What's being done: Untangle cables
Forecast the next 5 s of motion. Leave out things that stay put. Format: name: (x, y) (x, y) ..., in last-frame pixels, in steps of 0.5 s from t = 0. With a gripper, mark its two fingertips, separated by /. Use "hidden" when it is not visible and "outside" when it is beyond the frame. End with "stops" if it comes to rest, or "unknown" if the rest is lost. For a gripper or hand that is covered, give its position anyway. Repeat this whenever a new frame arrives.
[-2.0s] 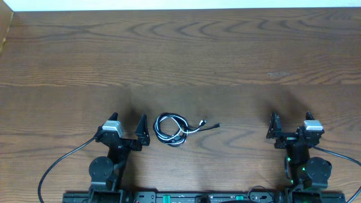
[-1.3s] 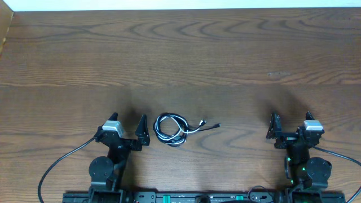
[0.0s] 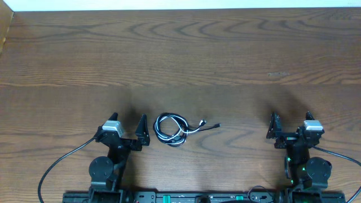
robot's left gripper: (118, 114)/(145, 116) (118, 114)/(145, 116) (118, 114)/(145, 116) (117, 114)/(144, 116) (107, 112)/(137, 114) (94, 104)/(129, 103) (108, 100)/(140, 96) (136, 103)/(137, 103) (139, 126)/(140, 125) (140, 126)/(146, 125) (141, 107)/(149, 105)

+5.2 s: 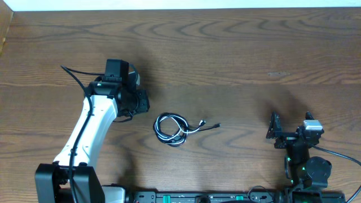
black cable: (174, 130) (174, 130) (174, 130) (174, 130) (174, 130) (174, 127) (173, 121) (172, 115) stops
white cable: (173, 129) (173, 129) (173, 129) (173, 129) (173, 129) (173, 126) (172, 119) (171, 113) stops
robot's left gripper: (141, 107)/(149, 105) (141, 112)/(152, 109) (146, 115)/(147, 115) (143, 128)/(150, 125) (144, 128)/(151, 125) (150, 127)/(157, 125) (143, 127)/(153, 124) (140, 127)/(149, 123) (145, 126)/(154, 122) (139, 126)/(146, 123) (138, 126)/(145, 123)
robot's right gripper: (273, 112)/(304, 113) (272, 112)/(303, 112) (277, 106)/(311, 104) (270, 79)/(301, 75) (239, 79)/(249, 80) (202, 95)/(208, 94) (178, 118)/(183, 118) (177, 109)/(177, 109) (179, 102)/(183, 102) (180, 103)/(184, 103) (180, 114)/(182, 114)

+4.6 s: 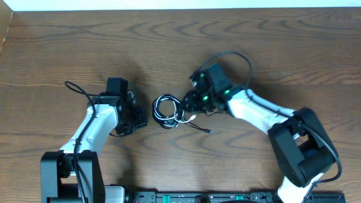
robot's right gripper: (178, 109)/(183, 109) (182, 113)/(182, 113) (178, 104)/(187, 104) (177, 100)/(201, 97) (177, 100)/(201, 97) (177, 100)/(201, 97) (177, 100)/(201, 97) (173, 83)/(183, 82) (172, 108)/(182, 107) (181, 116)/(188, 116) (182, 115)/(187, 116)

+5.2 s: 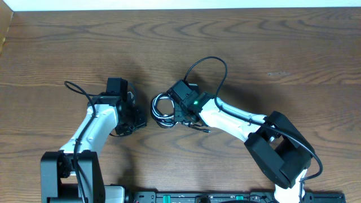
robot's left gripper: (137, 126)/(145, 123) (137, 126)/(145, 123) (137, 126)/(145, 123) (137, 126)/(145, 123) (137, 126)/(145, 123) (137, 126)/(145, 123) (137, 126)/(145, 123) (137, 126)/(145, 123) (137, 126)/(145, 123) (138, 126)/(145, 123) (144, 124)/(151, 121)
robot's right gripper: (181, 114)/(186, 114) (177, 110)/(183, 110) (172, 106)/(179, 107) (170, 109)/(175, 110) (173, 110)/(173, 110) (181, 103)/(181, 103) (172, 113)/(182, 110) (179, 115)/(179, 115) (183, 108)/(183, 108) (181, 110)/(181, 110) (174, 115)/(174, 115)

